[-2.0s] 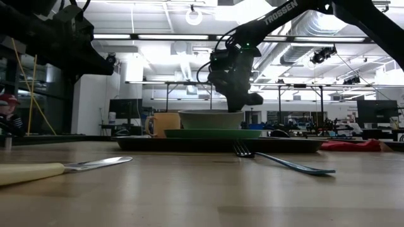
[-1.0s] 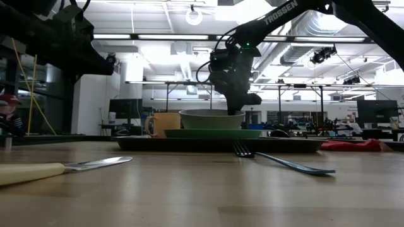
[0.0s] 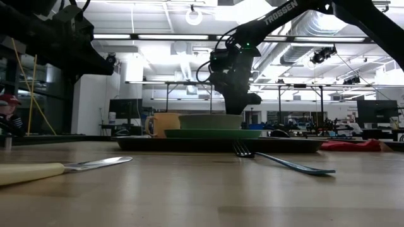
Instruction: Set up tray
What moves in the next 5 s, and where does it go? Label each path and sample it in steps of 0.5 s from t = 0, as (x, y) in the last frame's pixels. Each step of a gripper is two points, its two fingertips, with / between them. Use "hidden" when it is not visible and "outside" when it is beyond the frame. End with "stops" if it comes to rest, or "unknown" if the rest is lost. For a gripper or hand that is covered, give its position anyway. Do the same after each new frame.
robot's right gripper: (228, 117)/(232, 119) (233, 112)/(237, 114) (255, 100)/(259, 102) (262, 77)/(266, 78) (271, 37)/(275, 39) (275, 22)/(278, 25) (291, 45)/(295, 47) (322, 78)/(327, 79) (318, 97)/(322, 98) (326, 108)/(328, 108) (332, 121)/(337, 120)

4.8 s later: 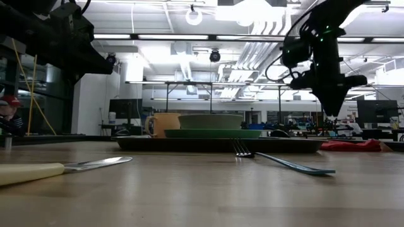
red cloth napkin: (352, 146) (352, 146) (352, 146) (352, 146) (352, 146) (352, 146) (351, 145) (351, 145) (349, 145) (347, 144) (341, 138)
robot's right gripper: (331, 117)/(334, 117) (332, 122)/(338, 121) (342, 131)/(350, 129) (338, 144)/(346, 143) (338, 141)/(345, 141) (341, 141)/(349, 140) (343, 149)/(350, 149) (339, 149)/(344, 149) (342, 149)/(342, 149) (337, 145)/(337, 145) (334, 131)/(334, 131)

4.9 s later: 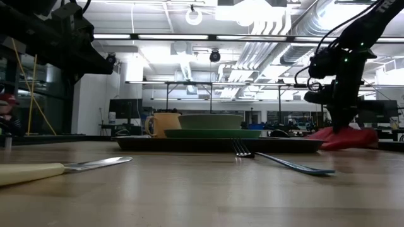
red cloth napkin: (342, 139) (336, 132) (322, 122) (301, 82) (294, 69) (291, 80) (293, 99) (298, 110) (304, 121) (313, 127) (315, 131)
robot's right gripper: (335, 133)/(335, 133) (329, 120)/(329, 120) (316, 106)/(316, 106) (296, 62)/(296, 62) (290, 52)/(290, 52) (283, 63)/(283, 63) (283, 83)/(283, 83) (280, 87)/(280, 87) (292, 109)/(292, 109) (305, 115)/(305, 115) (301, 125)/(301, 125)

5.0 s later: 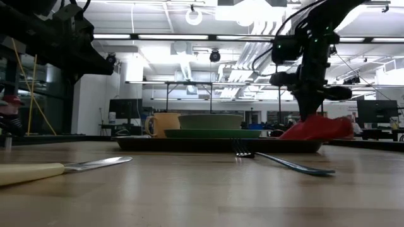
red cloth napkin: (316, 131) (309, 133) (303, 136) (299, 137) (296, 138) (294, 139) (292, 139) stops
robot's right gripper: (302, 123)/(302, 123) (294, 131)/(294, 131) (290, 138)/(290, 138) (291, 144)/(291, 144) (289, 143)/(289, 143) (285, 142)/(285, 142) (284, 142)/(285, 142) (279, 140)/(282, 141) (277, 140)/(284, 141) (280, 138)/(286, 139) (280, 125)/(285, 127)

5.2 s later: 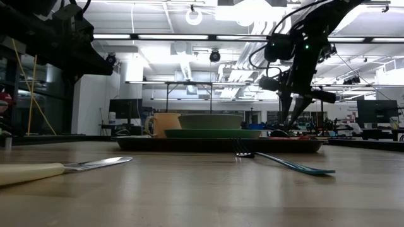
robot's left gripper: (112, 74)/(113, 70) (112, 74)/(113, 70) (112, 73)/(113, 69) (109, 71)/(110, 66) (105, 68)/(105, 61) (101, 73)/(102, 67) (98, 77)/(98, 71) (97, 77)/(97, 72) (90, 87)/(89, 82) (89, 88)/(89, 83) (86, 92)/(85, 87)
robot's right gripper: (283, 121)/(289, 122) (301, 114)/(306, 115) (321, 106)/(326, 107) (347, 103)/(352, 104) (339, 91)/(344, 94) (285, 55)/(285, 56) (270, 56)/(270, 56) (272, 59)/(272, 59) (274, 48)/(274, 48) (283, 93)/(283, 93) (276, 96)/(276, 96)

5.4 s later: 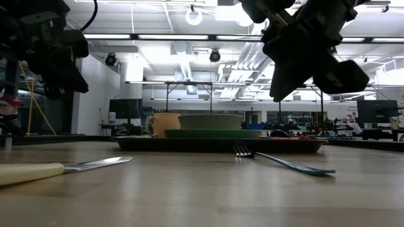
robot's left gripper: (86, 92)/(85, 87) (86, 92)/(85, 87) (89, 93)/(89, 88) (89, 93)/(89, 88) (89, 93)/(89, 88) (90, 93)/(90, 89) (90, 93)/(90, 89) (90, 93)/(90, 89) (89, 94)/(89, 89) (90, 94)/(90, 90) (93, 95)/(93, 91)
robot's right gripper: (273, 97)/(273, 97) (268, 98)/(268, 98) (268, 86)/(268, 86) (269, 96)/(269, 96) (268, 98)/(268, 98) (277, 113)/(277, 114) (264, 116)/(264, 116) (253, 114)/(265, 118) (259, 139)/(274, 143) (245, 138)/(260, 142) (247, 155)/(263, 159)

